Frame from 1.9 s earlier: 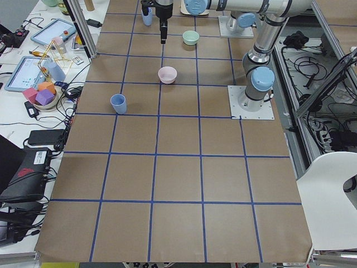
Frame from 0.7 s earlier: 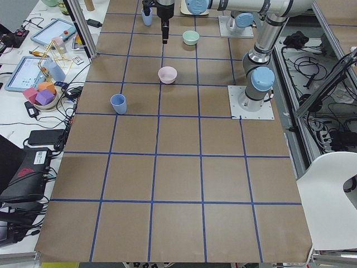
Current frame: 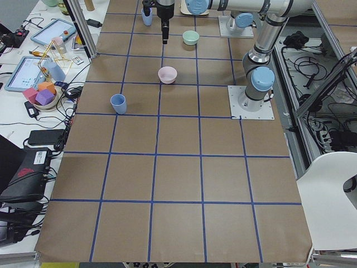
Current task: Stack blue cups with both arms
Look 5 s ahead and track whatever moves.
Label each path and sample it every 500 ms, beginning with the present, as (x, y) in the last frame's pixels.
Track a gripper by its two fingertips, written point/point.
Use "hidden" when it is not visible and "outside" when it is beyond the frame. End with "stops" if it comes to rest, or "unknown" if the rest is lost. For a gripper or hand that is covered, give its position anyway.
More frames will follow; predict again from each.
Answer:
blue cup: (119, 104) (119, 104) (119, 104) (119, 104) (118, 104) (118, 104) (122, 94) (134, 71) (145, 56) (158, 49) (161, 48)
right gripper: (165, 44)/(166, 39) (161, 48)/(161, 43) (144, 65)/(149, 59) (126, 83)/(136, 76) (116, 95)/(127, 88) (117, 97)/(123, 94) (123, 88)/(126, 87) (134, 65)/(136, 64) (145, 50)/(147, 49) (157, 44)/(158, 41) (160, 38)/(160, 34)

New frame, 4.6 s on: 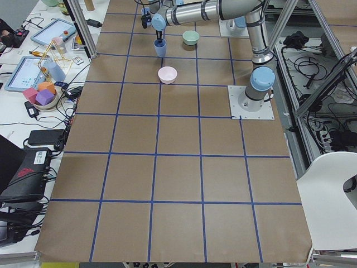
blue cup: (147, 16) (147, 16) (147, 16) (147, 16) (147, 16) (147, 14) (147, 11) (148, 8) (154, 17) (161, 26) (163, 34)
left gripper: outside outside outside outside (150, 19)/(148, 14) (150, 16)/(148, 12) (150, 12)/(148, 8) (150, 8)/(148, 4) (156, 17)/(154, 13) (161, 27)/(160, 22) (163, 34)/(162, 29)
right gripper: (160, 43)/(160, 40) (160, 37)/(160, 33) (160, 30)/(160, 25) (163, 30)/(163, 25) (169, 37)/(170, 32) (172, 40)/(173, 35) stops

